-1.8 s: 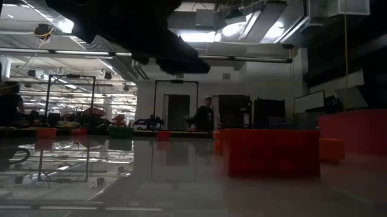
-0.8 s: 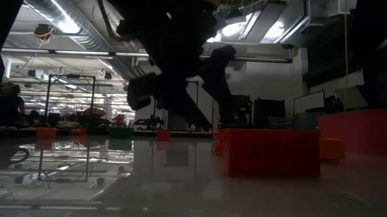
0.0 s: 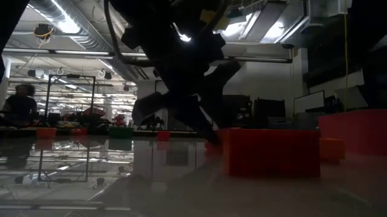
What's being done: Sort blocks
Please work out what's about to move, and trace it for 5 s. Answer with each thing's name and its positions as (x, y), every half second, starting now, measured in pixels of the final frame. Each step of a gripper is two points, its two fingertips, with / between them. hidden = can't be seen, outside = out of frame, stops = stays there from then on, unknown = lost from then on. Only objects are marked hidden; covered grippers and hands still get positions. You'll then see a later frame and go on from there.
long orange block: (226, 140) (242, 121) (273, 78) (285, 64) (290, 55) (291, 50) (291, 56) (290, 64) (286, 82) (289, 102) (282, 128)
robot's left gripper: (223, 138)/(215, 143) (248, 111)/(245, 114) (273, 74)/(272, 74) (276, 65)/(275, 66) (294, 41)/(295, 41) (292, 42)/(293, 43) (284, 45)/(286, 49) (201, 64)/(199, 70) (144, 96)/(140, 101) (121, 119)/(114, 124) (127, 127)/(120, 132)
robot's right gripper: (354, 37)/(355, 54) (307, 21)/(304, 38) (303, 40)/(299, 49) (315, 37)/(302, 48) (310, 30)/(300, 44) (303, 53)/(300, 57) (303, 55)/(299, 59) (301, 64)/(301, 62) (295, 81)/(296, 78) (291, 94)/(295, 92) (287, 95)/(295, 92)

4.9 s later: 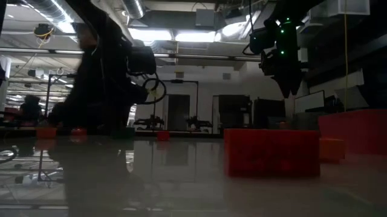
green block: (123, 133) (134, 124) (146, 116) (164, 91) (187, 55) (201, 33) (205, 38) (223, 42) hidden hidden hidden
robot's left gripper: (125, 125)/(119, 130) (125, 131)/(121, 134) (136, 129)/(135, 129) (182, 79)/(179, 75) (208, 33)/(206, 29) (209, 23)/(206, 18) (208, 28)/(205, 21) (198, 56)/(192, 45) (194, 61)/(187, 50) (196, 30)/(183, 9) (219, 50)/(208, 28)
robot's right gripper: (287, 95)/(294, 92) (281, 94)/(289, 94) (239, 74)/(243, 79) (212, 23)/(214, 35) outside/(219, 19) (199, 2)/(203, 19) (203, 10)/(205, 17) (249, 20)/(247, 30) outside outside outside

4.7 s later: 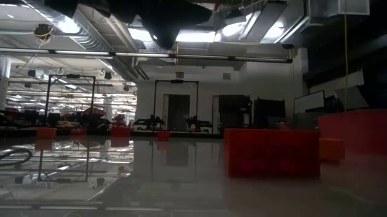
long red block: (272, 153) (272, 153) (272, 153) (271, 150) (286, 119) (334, 40) (330, 50) (326, 61) (345, 82) (366, 99) hidden
robot's left gripper: (208, 15)/outside (225, 77)/(216, 61) (259, 124)/(265, 125) (246, 147)/(249, 153) (266, 107)/(268, 107) (307, 40)/(314, 35) (311, 33)/(318, 28) (294, 45)/(307, 39) (241, 51)/(246, 46) (205, 72)/(206, 70) (182, 71)/(182, 69)
robot's right gripper: outside outside outside outside outside (347, 2)/(323, 32) (341, 31)/(323, 49) (334, 61)/(328, 63) (348, 75)/(342, 72) outside outside

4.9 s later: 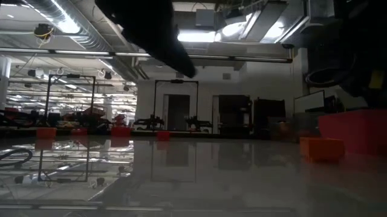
robot's left gripper: (194, 74)/(194, 73) (100, 76)/(99, 79) (60, 110)/(60, 116) (49, 121)/(51, 126) (57, 125)/(61, 129) (45, 123)/(48, 127) (46, 124)/(49, 127) (39, 130)/(41, 134) (42, 133)/(45, 134) (144, 114)/(148, 107) outside
robot's right gripper: outside outside outside outside outside outside outside outside (384, 98)/(367, 87) (320, 52)/(311, 49) outside

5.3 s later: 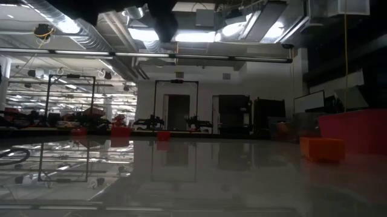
small orange block: hidden hidden hidden hidden hidden (270, 25) (279, 48) (286, 76) (287, 99) (289, 122) (289, 131)
robot's left gripper: outside outside outside outside outside (194, 40)/(189, 12) (190, 64)/(188, 45) (176, 97)/(180, 92) (167, 117)/(173, 117) (157, 134)/(165, 134) (158, 140)/(163, 141)
robot's right gripper: outside outside outside outside outside (243, 4)/(243, 0) (283, 51)/(285, 46) (289, 89)/(293, 85) (294, 101)/(298, 98) (290, 102)/(298, 98) (281, 103)/(290, 103)

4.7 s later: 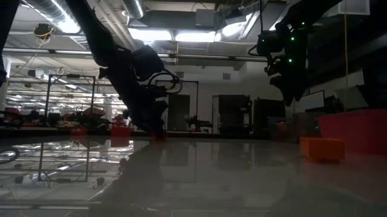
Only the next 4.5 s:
small red block: (160, 136) (164, 133) (185, 89) (200, 17) (195, 2) (195, 2) (243, 25) (291, 47) (342, 82) (361, 104)
robot's left gripper: (156, 135)/(164, 136) (161, 138)/(165, 138) (187, 100)/(187, 90) (208, 26)/(202, 9) (209, 3)/outside (211, 7)/outside (209, 54)/(204, 38) (201, 79)/(200, 69) (185, 97)/(187, 90) (162, 114)/(166, 114)
robot's right gripper: (288, 103)/(297, 98) (264, 97)/(271, 100) (232, 56)/(230, 63) (211, 8)/(210, 18) outside/(189, 2) outside (217, 9)/(216, 12) (288, 48)/(285, 48) (349, 84)/(343, 80) (384, 110)/(374, 105)

